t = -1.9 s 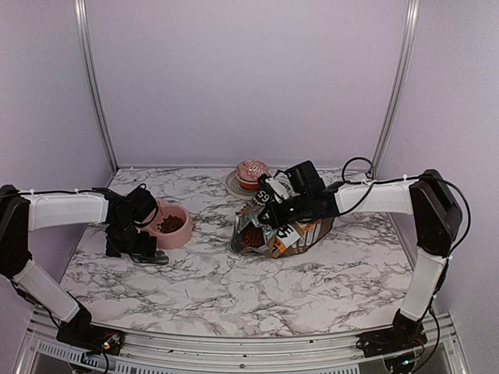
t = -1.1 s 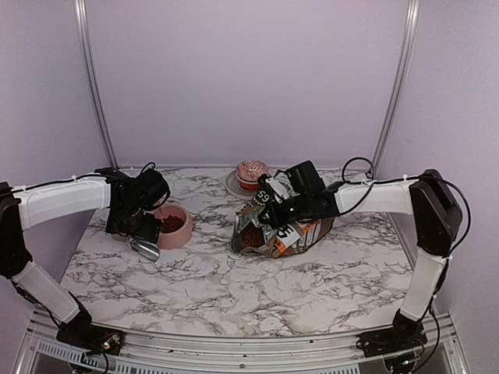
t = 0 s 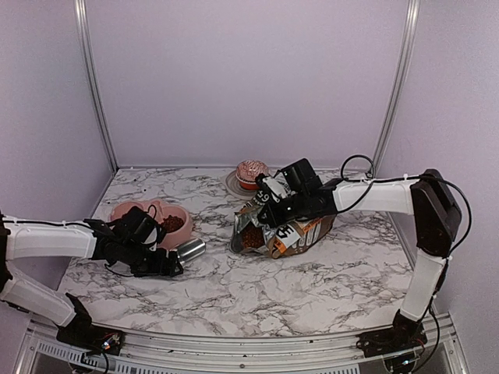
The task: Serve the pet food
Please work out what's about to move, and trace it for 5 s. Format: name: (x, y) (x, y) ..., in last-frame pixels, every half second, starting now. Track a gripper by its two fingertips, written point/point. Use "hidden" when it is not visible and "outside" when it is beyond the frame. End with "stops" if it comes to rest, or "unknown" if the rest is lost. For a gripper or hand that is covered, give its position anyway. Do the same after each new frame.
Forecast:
metal scoop: (186, 253) (200, 252) (200, 252) (198, 254) (195, 256) (194, 257) (194, 257) (193, 257) (188, 256) (185, 255) (191, 255)
dog food bag: (285, 220) (285, 220) (285, 220) (287, 220) (288, 221) (289, 221) (289, 221) (289, 221) (290, 217) (290, 214) (291, 211)
robot's left gripper: (157, 271)/(182, 271) (175, 263)/(200, 277) (178, 269)/(205, 280) (171, 264)/(199, 271) (221, 231)/(242, 238) (246, 237)/(251, 237) (245, 238)/(245, 238) (245, 237)/(245, 237) (242, 228)/(242, 228) (241, 221)/(241, 221) (242, 216)/(242, 216)
robot's right gripper: (260, 218)/(260, 218) (258, 218)/(258, 218) (260, 218)/(260, 218) (259, 219)/(259, 219) (265, 225)/(265, 225) (267, 227)/(267, 227) (265, 229)/(266, 228) (266, 242)/(276, 233) (280, 256)/(291, 242) (288, 258)/(295, 242) (292, 254)/(300, 239)

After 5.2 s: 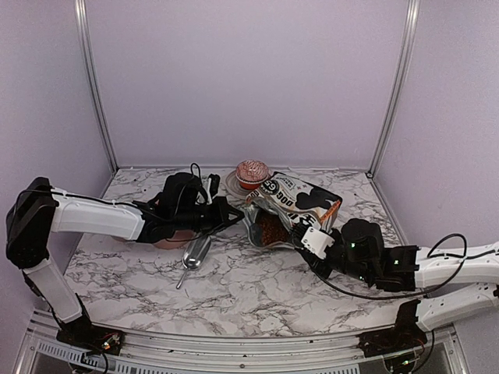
dog food bag: (292, 210) (292, 210) (292, 209) (289, 209) (283, 213) (281, 214) (280, 215) (281, 216) (281, 217) (281, 217) (278, 222)
robot's left gripper: (243, 215)/(243, 215) (244, 211)/(244, 211) (243, 210)/(243, 210) (239, 200)/(239, 200) (208, 157)/(220, 158) (211, 154)/(226, 177) (223, 169)/(223, 201) (236, 192)/(233, 205) (238, 192)/(236, 204) (241, 197)/(241, 197) (228, 184)/(228, 184)
robot's right gripper: (297, 249)/(303, 237) (295, 245)/(302, 235) (298, 240)/(301, 236) (305, 228)/(305, 227) (307, 223)/(307, 223) (306, 222)/(307, 222) (309, 222)/(309, 221) (313, 222)/(313, 221) (313, 222)/(313, 222) (313, 221)/(313, 221) (322, 208)/(322, 208)

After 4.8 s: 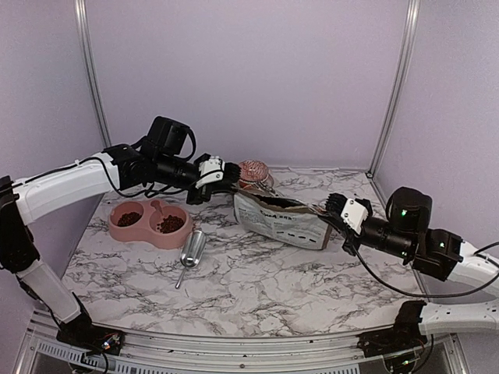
dog food bag: (281, 218) (271, 231) (269, 229) (269, 233) stops
robot's left gripper: (234, 189)/(234, 190) (223, 178)/(223, 178) (199, 150)/(202, 176) (246, 145)/(247, 180) (299, 158)/(298, 191) (313, 177)/(311, 204) (316, 199)/(314, 217) (314, 208)/(314, 209) (309, 203)/(309, 210) (307, 206)/(307, 210) (302, 206)/(301, 210)
robot's right gripper: (319, 215)/(320, 215) (320, 199)/(320, 199) (317, 196)/(317, 196) (317, 201)/(318, 201) (317, 209)/(317, 209) stops

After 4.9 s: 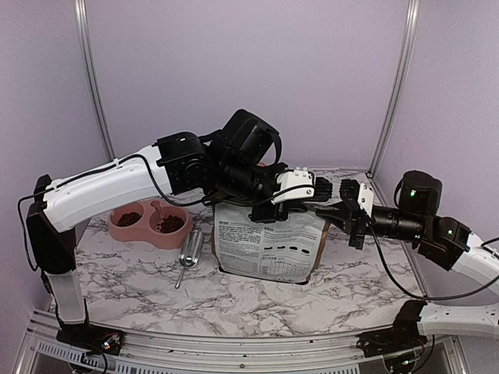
robot's left gripper: (302, 208)/(302, 209) (294, 207)/(294, 208) (285, 202)/(285, 203) (278, 197)/(277, 204) (265, 197)/(265, 197) (256, 197)/(256, 197) (254, 197)/(254, 197) (253, 198)/(253, 198) (259, 181)/(256, 203) (278, 189)/(275, 212) (284, 196)/(284, 206)
robot's right gripper: (317, 212)/(317, 212) (317, 212)/(317, 212) (317, 213)/(317, 212) (316, 213)/(316, 213) (317, 213)/(317, 213) (309, 209)/(312, 196) (292, 211)/(294, 193) (289, 203)/(289, 201) stops

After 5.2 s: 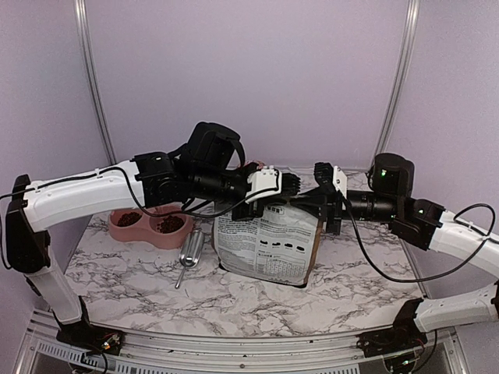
robot's left gripper: (285, 203)/(285, 203) (285, 200)/(285, 203) (285, 201)/(285, 201) (282, 200)/(282, 200) (282, 190)/(282, 206) (288, 195)/(288, 207) (289, 199)/(289, 199) (284, 198)/(284, 199) (265, 189)/(265, 191) (262, 191)/(262, 191) (261, 195)/(261, 195)
robot's right gripper: (290, 202)/(290, 202) (290, 202)/(290, 202) (290, 203)/(290, 201) (291, 200)/(292, 196) (293, 199)/(293, 199) (294, 201)/(294, 200) (296, 201)/(296, 201) (296, 202)/(296, 201) (298, 203)/(298, 202) (297, 207)/(299, 194) (278, 210)/(281, 190)

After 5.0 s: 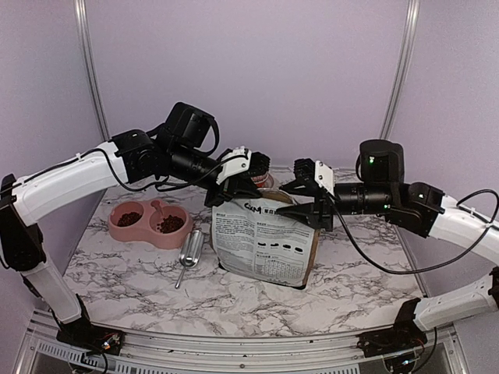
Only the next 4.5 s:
dog food bag: (264, 237) (264, 236) (265, 236) (265, 235) (267, 234) (268, 234) (270, 234) (262, 231) (254, 228) (254, 236)
robot's left gripper: (261, 195)/(261, 196) (260, 198)/(260, 198) (259, 190)/(257, 202) (247, 181)/(246, 195) (220, 169)/(220, 188) (223, 174)/(222, 188) (225, 187)/(225, 188) (219, 185)/(219, 185) (205, 182)/(205, 183) (204, 197)/(204, 197)
robot's right gripper: (277, 212)/(279, 192) (275, 209)/(278, 190) (292, 213)/(296, 194) (297, 211)/(299, 203) (302, 206)/(302, 206) (304, 208)/(304, 208) (306, 205)/(306, 205) (303, 202)/(305, 196) (270, 170)/(277, 143) (216, 193)/(221, 167)

